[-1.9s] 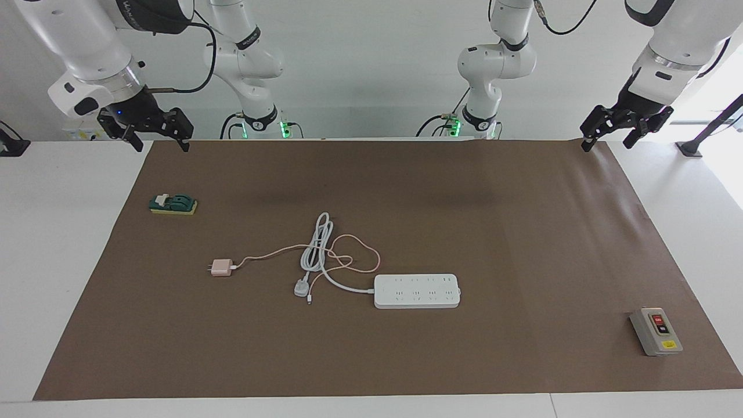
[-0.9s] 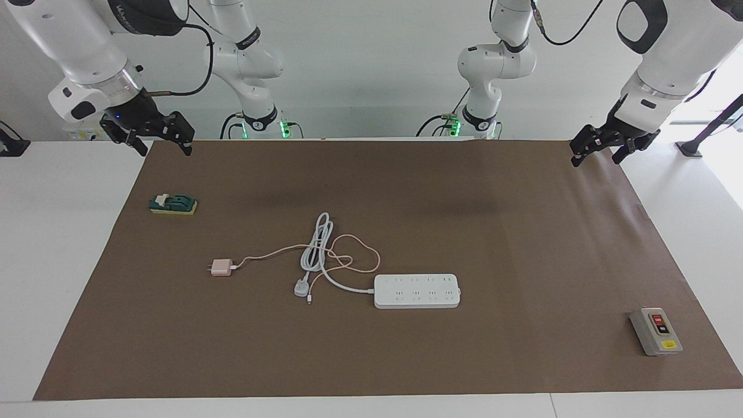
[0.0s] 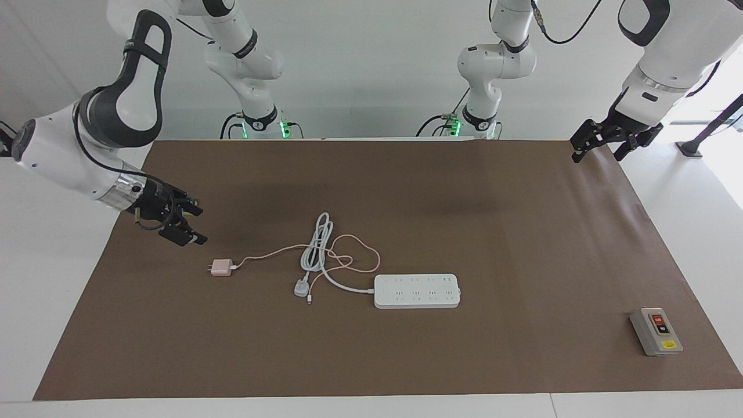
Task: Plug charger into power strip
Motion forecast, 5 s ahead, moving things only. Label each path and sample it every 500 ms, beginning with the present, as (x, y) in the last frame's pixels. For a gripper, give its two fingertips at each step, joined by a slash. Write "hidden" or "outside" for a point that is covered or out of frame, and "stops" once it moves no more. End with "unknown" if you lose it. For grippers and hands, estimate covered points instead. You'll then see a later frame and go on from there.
pink charger with cable: (222, 267) (222, 267) (222, 267) (222, 267) (222, 267) (228, 268) (250, 264) (304, 255) (356, 248) (387, 239) (408, 233)
robot's left gripper: (577, 159)/(617, 156) (545, 172)/(579, 175) (471, 180)/(486, 194) (452, 203)/(452, 220) (440, 209)/(434, 226) (434, 201)/(430, 221) (426, 203)/(422, 223) (414, 201)/(410, 220) (417, 203)/(414, 223) (421, 216)/(417, 234) (422, 226)/(418, 246)
robot's right gripper: (199, 214)/(204, 240) (215, 243)/(210, 273) (226, 248)/(223, 277) (220, 254)/(217, 281) (222, 258)/(219, 280) (224, 263)/(222, 278) (246, 261)/(246, 277) (305, 251)/(306, 268) (361, 242)/(364, 258) (388, 234)/(392, 250) (400, 232)/(404, 248)

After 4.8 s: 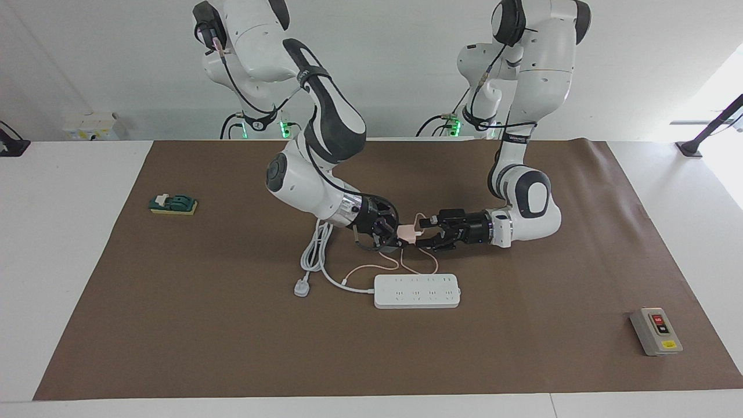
pink charger with cable: (406, 233) (411, 233) (414, 232) (414, 233) (415, 232) (417, 230) (431, 224) (476, 206) (514, 193) (536, 200) (549, 200)
robot's left gripper: (422, 225)/(418, 245) (421, 226)/(417, 245) (421, 225)/(417, 245) (415, 222)/(412, 237) (414, 227)/(412, 234) (413, 222)/(412, 229) (425, 220)/(426, 226) (476, 196)/(485, 199) (506, 190)/(517, 191) (526, 197)/(538, 197) (538, 195)/(549, 194)
robot's right gripper: (400, 230)/(404, 245) (404, 230)/(408, 246) (408, 228)/(412, 243) (407, 228)/(412, 243) (409, 227)/(413, 242) (397, 225)/(402, 255) (351, 229)/(353, 261) (303, 215)/(308, 246) (248, 207)/(266, 229) (198, 202)/(232, 209) (157, 180)/(200, 176)

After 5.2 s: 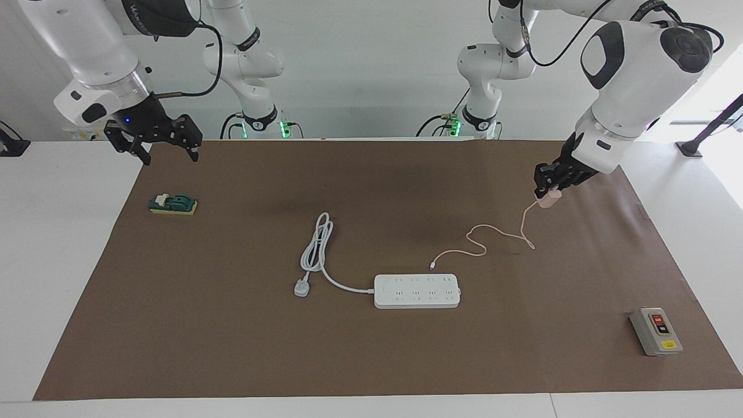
pink charger with cable: (550, 197) (566, 203) (531, 226) (503, 246) (468, 265) (454, 270) (453, 273) stops
robot's left gripper: (542, 195)/(554, 193) (556, 202)/(567, 197) (523, 227)/(531, 220) (498, 250)/(500, 240) (463, 273)/(463, 263) (453, 276)/(452, 266) (452, 280)/(451, 269) stops
robot's right gripper: (149, 157)/(194, 154) (157, 144)/(199, 141) (145, 145)/(189, 144) stops

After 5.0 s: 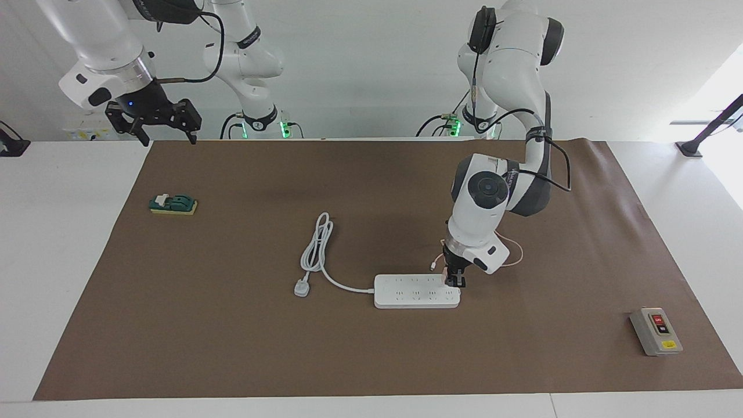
robot's left gripper: (450, 282)/(449, 272) (450, 282)/(449, 271) (450, 281)/(449, 271) (450, 281)/(449, 271) (447, 282)/(446, 271) (447, 282)/(446, 272) (447, 282)/(446, 272) (448, 287)/(446, 264) (491, 270)/(486, 238) (570, 247)/(579, 219) (623, 205)/(647, 187)

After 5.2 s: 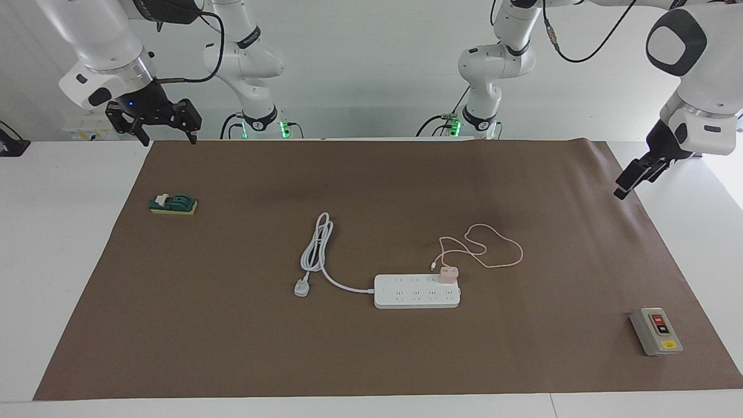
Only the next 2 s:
robot's left gripper: (620, 179)/(650, 165) (599, 157)/(635, 149) (564, 154)/(602, 150) (554, 146)/(595, 146) (548, 144)/(589, 144)

